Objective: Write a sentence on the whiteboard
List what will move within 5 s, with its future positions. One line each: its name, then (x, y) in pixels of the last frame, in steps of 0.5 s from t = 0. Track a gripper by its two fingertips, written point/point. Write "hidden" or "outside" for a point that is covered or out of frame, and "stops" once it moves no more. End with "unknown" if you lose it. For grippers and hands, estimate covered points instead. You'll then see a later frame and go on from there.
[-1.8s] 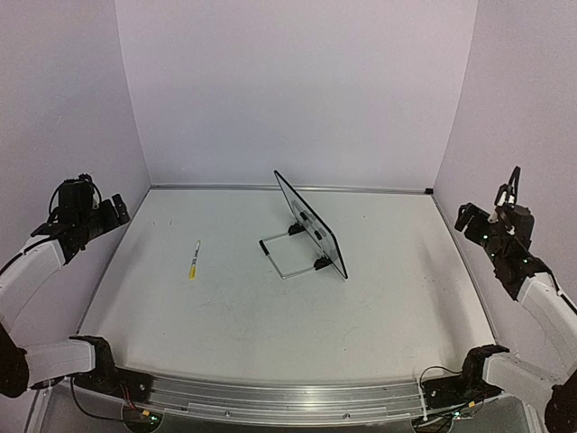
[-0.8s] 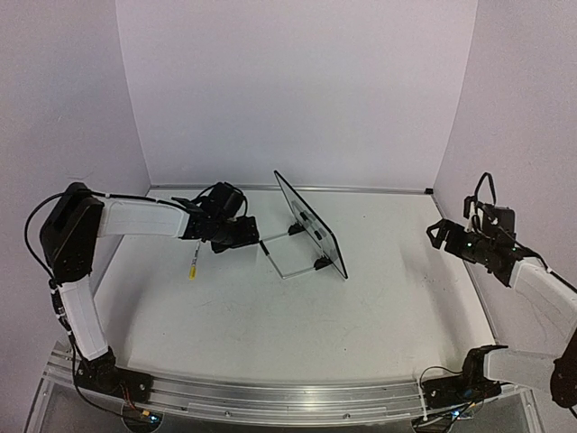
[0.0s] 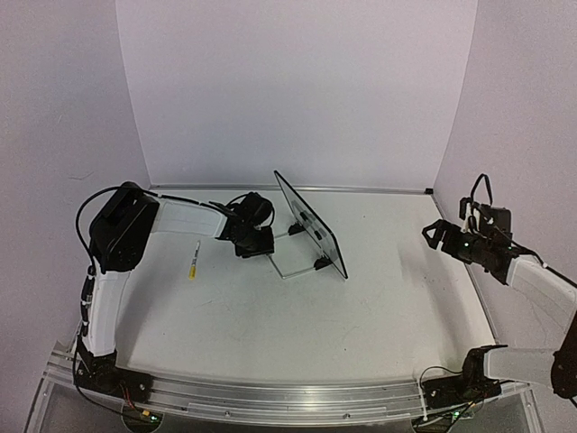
black-framed whiteboard on stand: (309, 230) (306, 233) (304, 235) (293, 251) (291, 255) (291, 255) (291, 255) (284, 248) stops
left gripper: (269, 253)/(266, 246) (268, 252)/(266, 246) (266, 250)/(265, 244) (261, 247)/(262, 243) (259, 247)/(260, 241) (254, 240)/(250, 233) (245, 238)/(242, 230) (227, 229)/(224, 222) (212, 230)/(210, 222) (200, 242)/(197, 234) (193, 260)/(187, 253)
right gripper: (431, 247)/(422, 232) (425, 250)/(414, 234) (416, 254)/(402, 238) (380, 271)/(363, 260) (355, 282)/(340, 270) (343, 285)/(329, 274) (339, 285)/(328, 273) (333, 291)/(325, 274) (323, 296)/(316, 280) (314, 298)/(310, 283) (316, 293)/(313, 277)

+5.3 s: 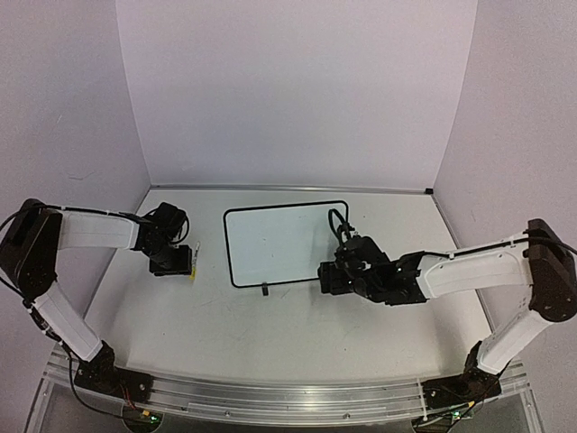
white marker pen: (196, 256) (196, 256) (195, 257) (193, 257) (201, 258) (224, 254) (251, 257) (293, 279) (305, 289) (304, 293) (304, 294)
yellow marker cap: (192, 272) (192, 272) (191, 272) (189, 274) (194, 276) (209, 278) (230, 284) (264, 303) (273, 308) (273, 311) (273, 313)
left gripper: (191, 269)/(183, 263) (199, 265)/(189, 263) (196, 265)/(191, 264) (193, 265)/(189, 264) (200, 266)/(196, 265) (219, 267)/(217, 263) (242, 272)/(241, 267) (279, 294)/(278, 289) (289, 301)/(288, 297) (289, 304)/(288, 300) (289, 306)/(288, 302)
right gripper: (322, 288)/(318, 272) (348, 278)/(345, 265) (347, 279)/(343, 266) (349, 276)/(345, 263) (348, 270)/(340, 258) (336, 265)/(322, 257) (323, 263)/(307, 257) (311, 275)/(298, 263) (306, 291)/(293, 279) (298, 303)/(288, 293) (296, 304)/(288, 295)

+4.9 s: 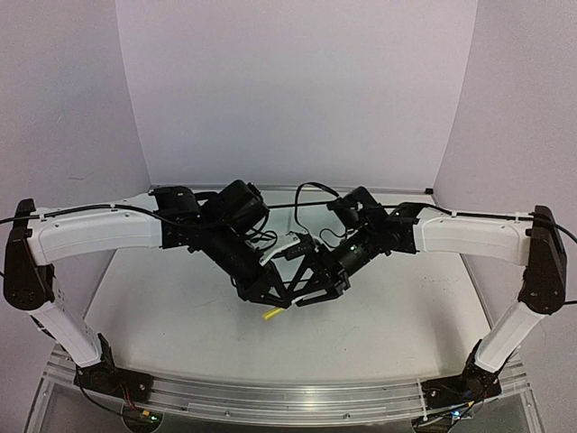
white marker pen: (304, 294) (303, 295) (305, 291) (319, 266) (330, 235) (323, 243) (331, 237) (339, 230) (347, 226) (354, 226) (351, 229)
yellow marker cap: (273, 312) (273, 316) (277, 309) (290, 273) (298, 237) (289, 248) (279, 243) (268, 237) (255, 240) (233, 279) (233, 306)
left gripper: (289, 306)/(288, 301) (289, 309)/(288, 304) (287, 306)/(288, 301) (280, 283)/(280, 275) (286, 235)/(285, 228) (295, 241)/(294, 235) (285, 239)/(284, 233) (276, 236)/(275, 231) (264, 242)/(263, 237) (243, 281)/(242, 277) (242, 310)/(242, 306)
right gripper: (297, 304)/(288, 294) (295, 305)/(289, 299) (297, 300)/(294, 295) (311, 270)/(309, 265) (321, 238)/(321, 234) (313, 247)/(313, 243) (324, 240)/(324, 236) (335, 234)/(335, 229) (346, 228)/(346, 224) stops

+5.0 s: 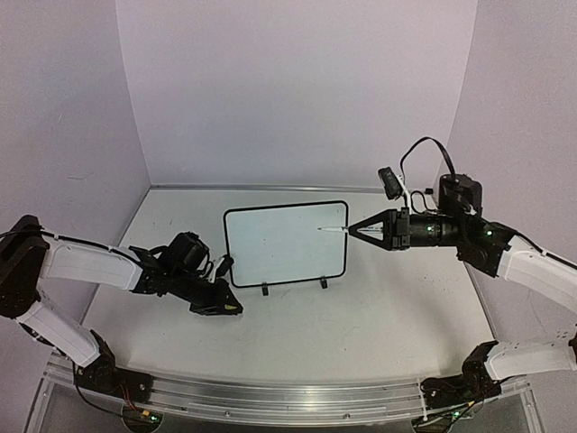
white marker pen: (351, 229) (351, 235) (353, 236) (351, 239) (315, 251) (282, 239) (270, 229) (266, 222) (265, 223) (261, 224) (259, 225)
yellow marker cap: (233, 308) (238, 329) (242, 337) stops
left gripper: (242, 312)/(242, 308) (247, 314)/(246, 309) (240, 303)/(240, 298) (214, 262)/(213, 257) (214, 211)/(213, 206) (223, 203)/(222, 196) (227, 210)/(227, 204) (229, 218)/(229, 213) (231, 220)/(231, 216) stops
right gripper: (348, 232)/(348, 227) (347, 237)/(347, 233) (349, 237)/(349, 234) (345, 241)/(345, 237) (308, 254)/(308, 249) (274, 241)/(274, 237) (261, 230)/(262, 226) (257, 224)/(258, 219) (255, 225)/(256, 220) stops

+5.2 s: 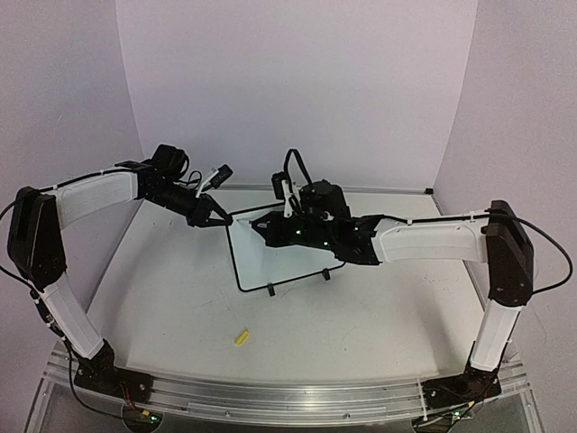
white marker pen: (259, 225) (259, 224) (262, 225) (263, 226) (263, 225) (261, 223) (261, 226) (261, 226) (261, 232) (261, 240) (261, 241)
right gripper: (251, 226)/(252, 221) (252, 225)/(252, 220) (255, 226)/(255, 221) (256, 227)/(257, 222) (255, 226)/(256, 221) (253, 224)/(254, 219) (253, 227)/(254, 223) (253, 227)/(254, 223) (254, 233)/(254, 229) (254, 242)/(254, 237) (252, 244)/(253, 239)

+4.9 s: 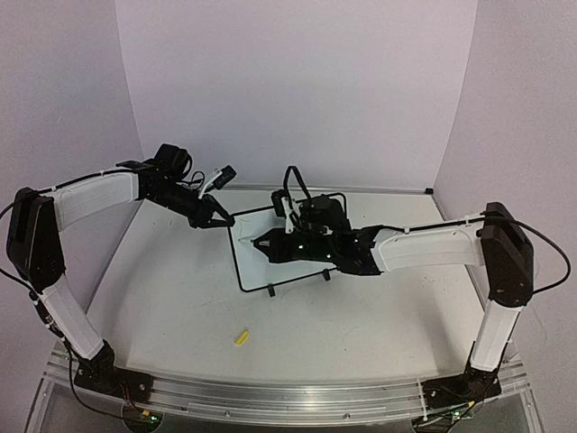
white marker pen: (261, 242) (262, 237) (264, 233) (263, 234) (264, 233) (265, 232) (267, 231) (274, 228) (287, 223) (290, 222) (285, 223)
right gripper: (252, 244)/(252, 240) (255, 239)/(256, 234) (256, 235)/(257, 230) (255, 235)/(256, 231) (256, 235)/(257, 231) (258, 234)/(259, 229) (260, 233)/(261, 228) (265, 230)/(266, 226) (280, 224)/(280, 220) (283, 224)/(283, 219) (278, 225)/(278, 220)

